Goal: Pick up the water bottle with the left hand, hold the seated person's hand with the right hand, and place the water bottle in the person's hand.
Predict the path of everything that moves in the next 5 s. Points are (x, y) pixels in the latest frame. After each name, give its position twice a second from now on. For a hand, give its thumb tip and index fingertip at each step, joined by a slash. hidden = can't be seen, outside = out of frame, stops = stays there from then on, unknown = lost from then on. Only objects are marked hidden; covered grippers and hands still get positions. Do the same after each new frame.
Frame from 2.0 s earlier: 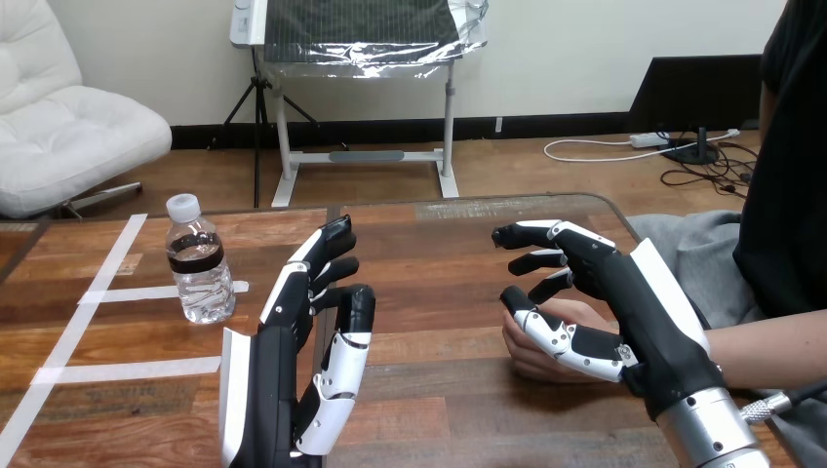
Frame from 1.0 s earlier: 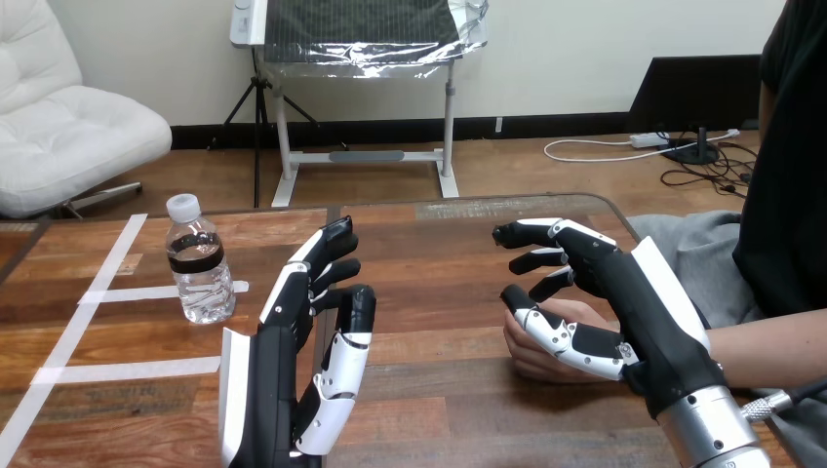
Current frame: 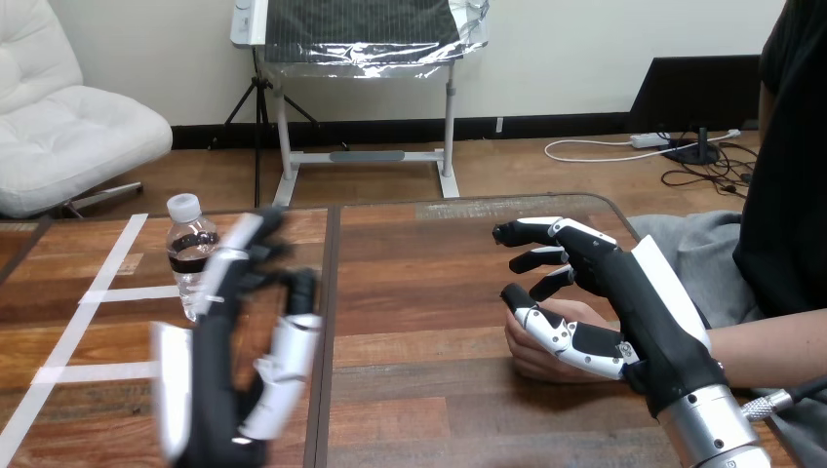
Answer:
left robot hand: (305, 273)/(278, 211) (248, 242)/(169, 160) (180, 206)/(56, 133) (188, 210)/(62, 147) (196, 214)/(69, 162) (207, 216)/(81, 173) (227, 211)/(110, 174) (247, 205)/(138, 174) (261, 202)/(159, 178) (265, 208)/(171, 185) (264, 226)/(173, 206)

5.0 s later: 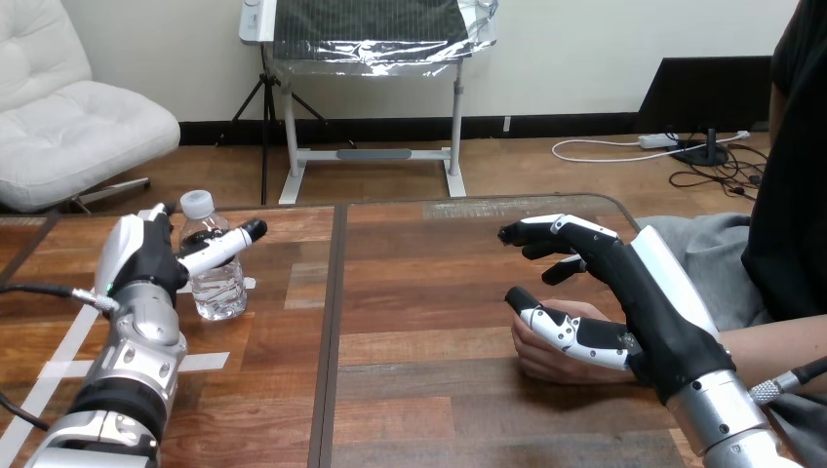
clear water bottle: (211, 259) (212, 259) (222, 263) (230, 267) (227, 266) (236, 268) (243, 262) (251, 268) (261, 265) (279, 265) (305, 283)
left robot hand: (264, 226)/(173, 206) (266, 246)/(184, 223) (263, 263)/(194, 231) (259, 276)/(204, 240) (257, 279)/(205, 239) (264, 277)/(217, 240) (270, 273)/(225, 235) (278, 277)/(230, 240) (289, 275)/(242, 237) (306, 278)/(257, 234) (331, 296)/(282, 250)
right robot hand: (509, 293)/(500, 235) (511, 293)/(501, 235) (514, 290)/(503, 233) (518, 294)/(507, 239) (518, 295)/(507, 240) (523, 292)/(513, 239) (527, 291)/(517, 237) (529, 291)/(518, 237) (529, 291)/(521, 237) (530, 295)/(521, 238) (526, 310)/(524, 237)

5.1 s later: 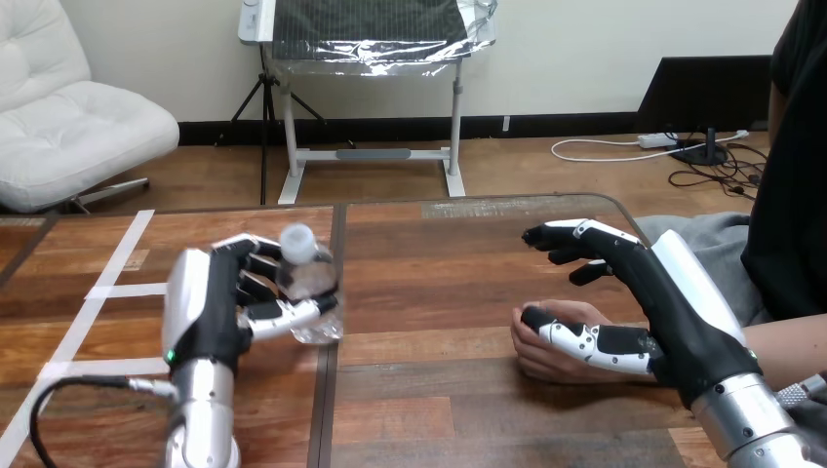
clear water bottle: (310, 287) (329, 308) (345, 312) (357, 295) (365, 270) (373, 245) (379, 225) (375, 222) (372, 221) stops
left robot hand: (336, 300)/(287, 253) (355, 322)/(306, 271) (371, 328)/(318, 271) (382, 315)/(328, 252) (391, 292)/(335, 223) (400, 269)/(341, 194) (406, 251)/(345, 170) (403, 249)/(339, 168) (401, 248)/(336, 167) stops
right robot hand: (525, 313)/(525, 237) (529, 343)/(531, 239) (576, 399)/(562, 278) (628, 424)/(601, 305) (649, 407)/(617, 291) (670, 390)/(632, 277) (686, 381)/(645, 272) (688, 405)/(645, 302) (686, 417)/(646, 320) (680, 412)/(648, 322) (679, 408)/(651, 323)

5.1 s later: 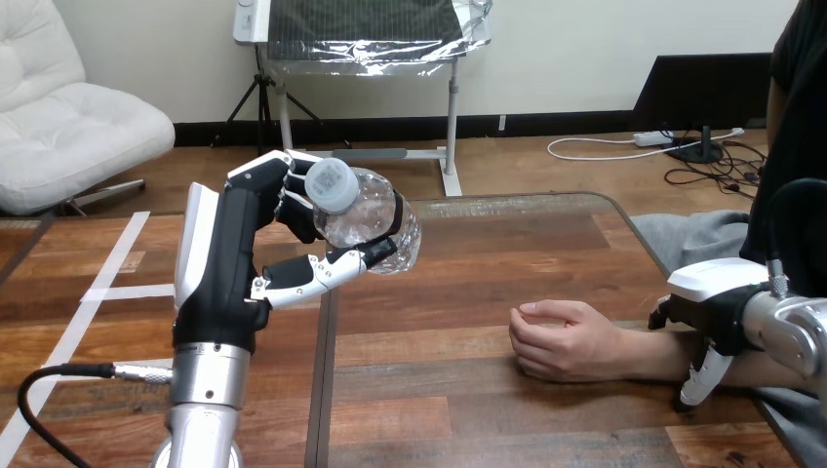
clear water bottle: (366, 219) (362, 217) (359, 217) (359, 217) (358, 217) (357, 217) (355, 216) stops
left robot hand: (394, 244)/(329, 164) (390, 243)/(324, 163) (388, 243)/(322, 163) (388, 243)/(322, 163) (386, 243)/(320, 163) (386, 242)/(320, 163) (384, 242)/(318, 162) (380, 241)/(314, 161) stops
right robot hand: (680, 407)/(651, 323) (671, 399)/(643, 328) (671, 392)/(642, 331) (663, 393)/(640, 331) (660, 397)/(637, 331) (659, 398)/(635, 329) (657, 397)/(634, 328) (654, 394)/(631, 328) (648, 388)/(629, 327) (641, 384)/(630, 328) (635, 384)/(631, 328)
human hand: (519, 308)/(512, 310) (521, 309)/(513, 310) (522, 310)/(516, 312) (521, 312)/(514, 313) (518, 314)/(510, 314) (510, 313)/(504, 315) (506, 313)/(499, 315) stops

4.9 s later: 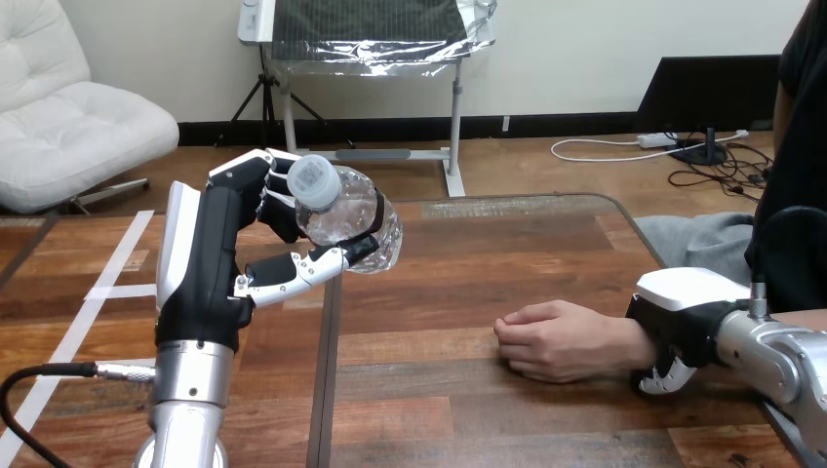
clear water bottle: (349, 216) (351, 218) (368, 226) (391, 232) (427, 228) (466, 219) (487, 217) (503, 216) (501, 219) (508, 215) (514, 215)
left robot hand: (376, 242)/(310, 162) (378, 245)/(312, 164) (394, 253)/(331, 170) (417, 259)/(356, 175) (453, 257)/(393, 169) (492, 249)/(432, 158) (516, 249)/(455, 157) (536, 251)/(474, 160) (534, 255)/(472, 165) (540, 251)/(478, 162) (545, 252)/(486, 163)
right robot hand: (634, 383)/(631, 330) (639, 388)/(633, 321) (637, 371)/(636, 297) (634, 348)/(638, 268) (634, 326)/(635, 239) (627, 309)/(629, 218) (617, 302)/(619, 208) (607, 297)/(607, 200) stops
human hand: (504, 319)/(496, 322) (506, 313)/(498, 315) (506, 290)/(498, 293) (506, 263)/(497, 272) (509, 239)/(493, 274) (509, 211)/(503, 285) (511, 200)/(497, 290) (514, 194)/(486, 292) (514, 198)/(474, 278) (517, 198)/(481, 275) (522, 198)/(486, 275)

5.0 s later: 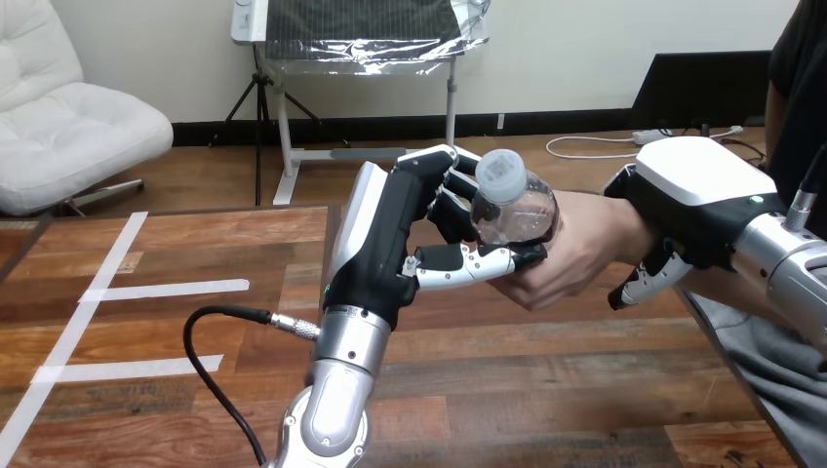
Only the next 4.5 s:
clear water bottle: (514, 215) (519, 216) (528, 220) (532, 223) (529, 233) (531, 254) (531, 284) (532, 306) (549, 302) (559, 299)
left robot hand: (545, 252)/(486, 163) (548, 256)/(492, 164) (558, 264)/(507, 162) (574, 267)/(515, 146) (572, 260)/(496, 130) (561, 261)/(476, 128) (543, 263)/(458, 133) (502, 260)/(432, 147) (449, 258)/(401, 156) (417, 251)/(383, 152)
right robot hand: (612, 301)/(602, 198) (615, 302)/(594, 197) (611, 310)/(578, 193) (604, 319)/(563, 190) (598, 328)/(558, 197) (587, 332)/(550, 200) (570, 322)/(541, 190) (545, 300)/(534, 180) (527, 274)/(522, 177) (517, 261)/(508, 177)
human hand: (522, 198)/(486, 275) (527, 200)/(490, 276) (530, 205)/(495, 271) (530, 211)/(495, 264) (529, 222)/(495, 273) (529, 244)/(500, 295) (530, 274)/(503, 319) (532, 299)/(507, 332) (538, 304)/(515, 322) (540, 302)/(519, 315)

